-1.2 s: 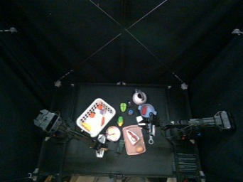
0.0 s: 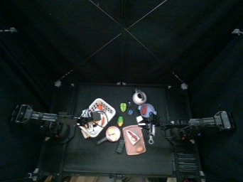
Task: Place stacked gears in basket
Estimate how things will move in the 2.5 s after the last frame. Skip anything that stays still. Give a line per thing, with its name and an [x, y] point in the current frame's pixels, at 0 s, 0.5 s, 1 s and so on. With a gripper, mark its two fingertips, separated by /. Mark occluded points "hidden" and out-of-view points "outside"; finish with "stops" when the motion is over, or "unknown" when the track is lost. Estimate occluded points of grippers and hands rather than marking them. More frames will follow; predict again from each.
left gripper: [96, 126]/[96, 123] [97, 125]/[97, 122] [98, 124]/[98, 121] [98, 125]/[98, 120] [97, 126]/[97, 119] [97, 127]/[97, 119]

